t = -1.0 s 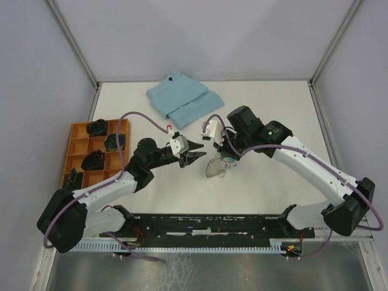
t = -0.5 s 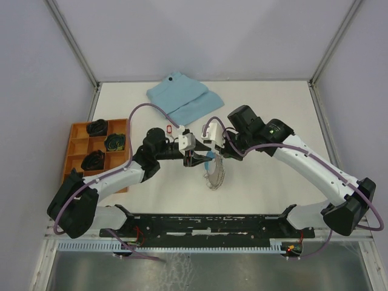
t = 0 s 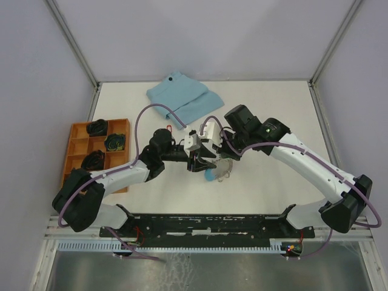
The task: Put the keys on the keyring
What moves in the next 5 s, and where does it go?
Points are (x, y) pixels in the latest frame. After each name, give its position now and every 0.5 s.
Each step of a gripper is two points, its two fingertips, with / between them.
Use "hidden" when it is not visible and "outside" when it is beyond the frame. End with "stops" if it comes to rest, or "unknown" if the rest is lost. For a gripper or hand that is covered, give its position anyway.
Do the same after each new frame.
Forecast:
large keyring with blue handle: (219, 169) (217, 169) (219, 168) (219, 167) (218, 167) (216, 166) (215, 164) (215, 166) (214, 168) (212, 169) (209, 169)
key with green tag: hidden hidden hidden (225, 156) (223, 156) (222, 155) (221, 154) (220, 155) (220, 158) (224, 162) (225, 164)
robot's left gripper: (216, 157)/(216, 166) (216, 154)/(217, 162) (217, 152)/(218, 160) (217, 152)/(218, 159) (216, 151)/(217, 159) (215, 151)/(217, 157) (215, 150)/(217, 157) (214, 151)/(215, 152) (214, 155)/(214, 155) (215, 164)/(215, 164) (215, 165)/(215, 165)
robot's right gripper: (222, 156)/(222, 156) (221, 154)/(221, 154) (221, 152)/(221, 152) (221, 153)/(221, 153) (220, 153)/(220, 153) (218, 152)/(218, 152) (217, 149)/(217, 149) (214, 149)/(214, 149) (215, 151)/(215, 151) (219, 159)/(219, 159) (224, 164)/(224, 164)

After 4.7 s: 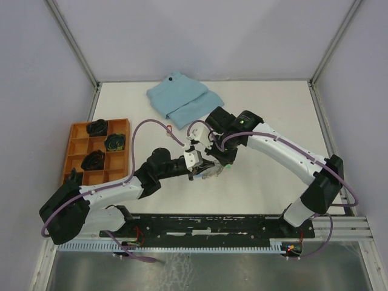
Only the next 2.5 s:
large keyring with blue handle: (210, 170) (208, 168) (201, 163) stops
key with green tag: (227, 165) (224, 163) (214, 161) (219, 172) (219, 177) (219, 178)
robot's left gripper: (215, 164)/(215, 164) (213, 164)/(213, 164) (210, 158)/(210, 158) (212, 159)/(214, 165) (189, 146)/(203, 158) (144, 144)/(163, 150)
robot's right gripper: (223, 164)/(223, 164) (223, 163)/(223, 163) (220, 157)/(223, 151) (243, 149)/(262, 135) (259, 150)/(283, 143) (270, 150)/(295, 146)

